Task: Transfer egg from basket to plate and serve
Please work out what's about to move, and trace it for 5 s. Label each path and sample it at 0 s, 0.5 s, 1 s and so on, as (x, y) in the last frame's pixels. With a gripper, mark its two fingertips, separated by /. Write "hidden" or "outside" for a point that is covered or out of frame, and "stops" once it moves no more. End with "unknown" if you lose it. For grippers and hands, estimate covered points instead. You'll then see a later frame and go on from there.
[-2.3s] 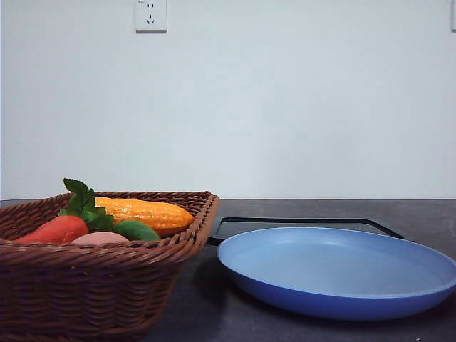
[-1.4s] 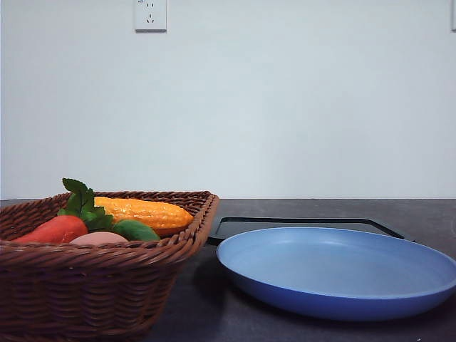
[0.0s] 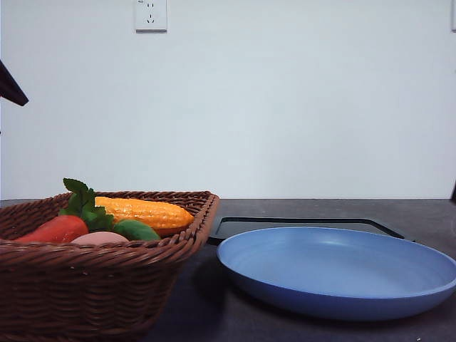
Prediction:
blue plate: (337, 272) (336, 272) (335, 271) (373, 220) (397, 180) (399, 163) (399, 163) (393, 147) (370, 118) (343, 132) (328, 160)
brown egg: (100, 249) (100, 249) (100, 249) (100, 249) (100, 249) (100, 249) (96, 250) (91, 241) (133, 155) (232, 43) (273, 99)
robot's left gripper: outside/(21, 107) outside/(21, 107) (8, 134)/(35, 99) (45, 128)/(78, 94) (92, 223)/(130, 208) (100, 274)/(139, 269) (101, 283)/(126, 281) (99, 281)/(116, 279) (178, 113)/(193, 105) (277, 48)/(294, 34) (297, 154)/(317, 147)
robot's right gripper: (437, 213)/outside (411, 272)/(418, 276) (421, 256)/(421, 256) outside outside outside outside outside (450, 99)/(450, 99) (403, 143)/(403, 143) (401, 151)/(401, 151)

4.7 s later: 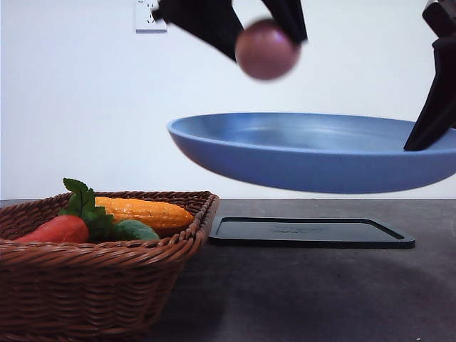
blue plate: (329, 151) (328, 167) (318, 177) (312, 190) (300, 178) (294, 215) (296, 219) stops
brown egg: (267, 50) (279, 142) (265, 148) (284, 176) (284, 175) (280, 212) (282, 215) stops
robot's left gripper: (286, 68)/(304, 55) (297, 155)/(319, 147) (289, 131)/(327, 114) outside outside outside outside outside outside (56, 27)/(56, 27) (40, 94)/(40, 94)
robot's right gripper: (400, 147)/(400, 147) (401, 151)/(401, 151) (398, 169)/(398, 169) (380, 185)/(380, 185) (350, 181)/(350, 181) (345, 222)/(345, 222) (343, 219)/(356, 228) (377, 200)/(389, 207) (378, 89)/(378, 89) (358, 16)/(358, 16) (347, 90)/(347, 90)

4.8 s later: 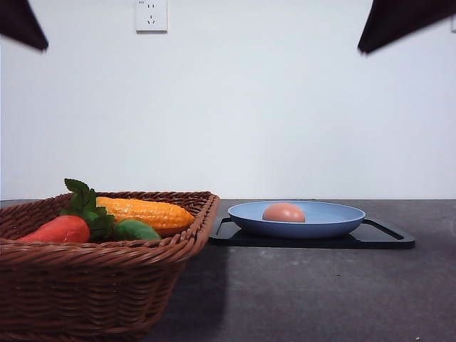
robot's left gripper: (46, 54)/(46, 54) (45, 95)/(45, 95) (30, 72)/(30, 72) outside outside stops
robot's right gripper: (351, 49)/(351, 49) (347, 102)/(347, 102) (347, 101)/(347, 101) (347, 101)/(347, 101) (347, 101)/(347, 101) (347, 101)/(347, 101) (370, 81)/(370, 81) outside outside outside outside

